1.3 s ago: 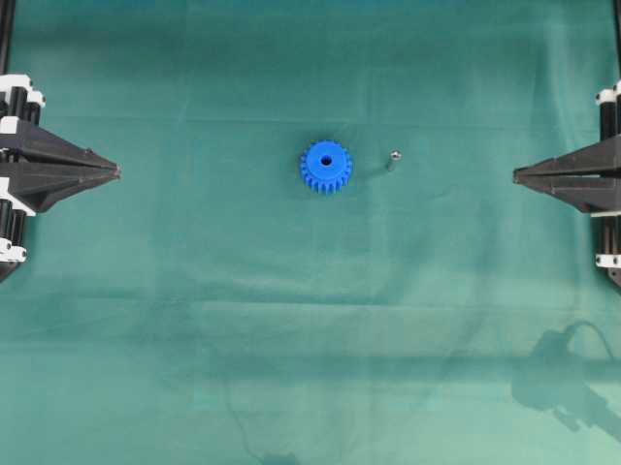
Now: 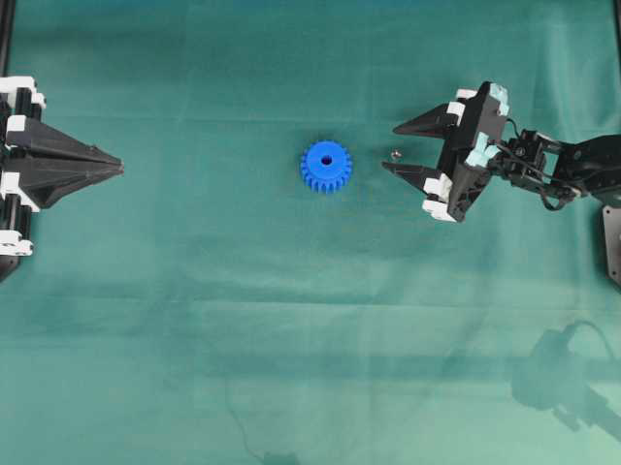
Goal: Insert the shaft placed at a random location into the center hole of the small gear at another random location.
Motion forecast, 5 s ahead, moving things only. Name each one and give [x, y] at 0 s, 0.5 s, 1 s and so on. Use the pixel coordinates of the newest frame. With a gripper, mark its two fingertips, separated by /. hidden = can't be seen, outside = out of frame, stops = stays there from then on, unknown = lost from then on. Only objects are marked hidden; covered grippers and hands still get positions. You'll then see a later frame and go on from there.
small metal shaft: [394, 160] [395, 151] [395, 142] [389, 135] [355, 138] [323, 141] [324, 145] [325, 150] [325, 154] stops
robot's right gripper: [369, 162]/[385, 120] [373, 154]/[378, 139] [374, 138]/[379, 123] [366, 132]/[371, 117] [303, 135]/[308, 119] [299, 141]/[304, 125] [299, 147]/[304, 131] [300, 149]/[305, 134] [300, 154]/[305, 139] stops

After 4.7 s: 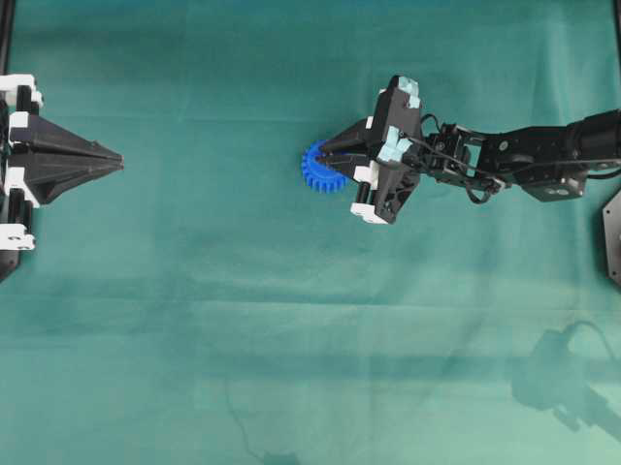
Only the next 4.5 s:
robot's right gripper: [302, 155]/[307, 141] [298, 169]/[312, 125] [297, 169]/[314, 119] [307, 161]/[323, 107] [366, 175]/[380, 120] [392, 181]/[405, 125] stops

